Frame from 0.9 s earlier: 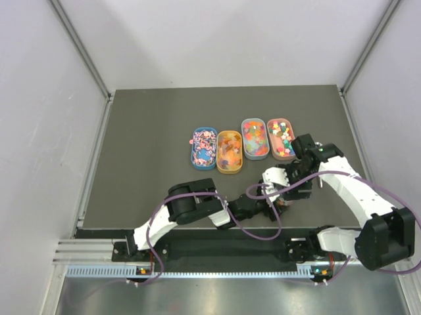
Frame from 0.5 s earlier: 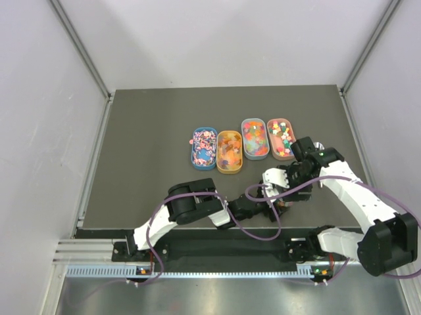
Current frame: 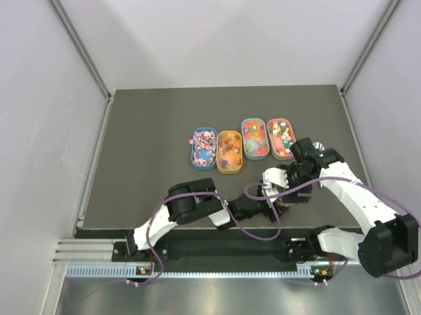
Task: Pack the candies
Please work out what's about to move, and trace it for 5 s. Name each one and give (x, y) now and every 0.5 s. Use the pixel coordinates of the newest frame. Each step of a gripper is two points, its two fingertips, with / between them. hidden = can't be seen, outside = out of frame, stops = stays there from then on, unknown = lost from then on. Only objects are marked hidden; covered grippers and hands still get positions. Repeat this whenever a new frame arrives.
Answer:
robot's right gripper: (297, 202)/(294, 182) (299, 203)/(296, 183) (308, 213)/(305, 193) (318, 203)/(312, 180) (309, 188)/(299, 167) (305, 192)/(291, 171) (300, 195)/(285, 174) (299, 196)/(286, 179) (299, 196)/(287, 180) (299, 198)/(294, 182) (298, 200)/(297, 186)

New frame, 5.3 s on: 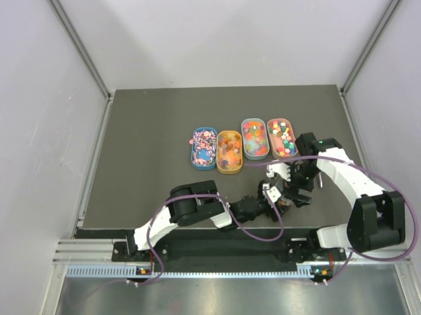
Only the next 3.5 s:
clear candy jar: (285, 196) (280, 190) (275, 183) (271, 179) stops
round silver lid: (287, 190) (281, 184) (276, 178) (271, 174) stops
robot's left gripper: (274, 192)/(285, 208) (272, 189)/(286, 202) (260, 182)/(278, 193) (248, 185)/(266, 196) (244, 200)/(259, 216) (221, 158)/(237, 174) (165, 112)/(187, 120) (137, 109)/(161, 112)
robot's right gripper: (298, 206)/(297, 185) (316, 177)/(320, 156) (315, 173)/(319, 153) (311, 171)/(317, 151) (309, 167)/(316, 147) (308, 134)/(328, 117) (329, 123)/(358, 121) (335, 119)/(365, 120)

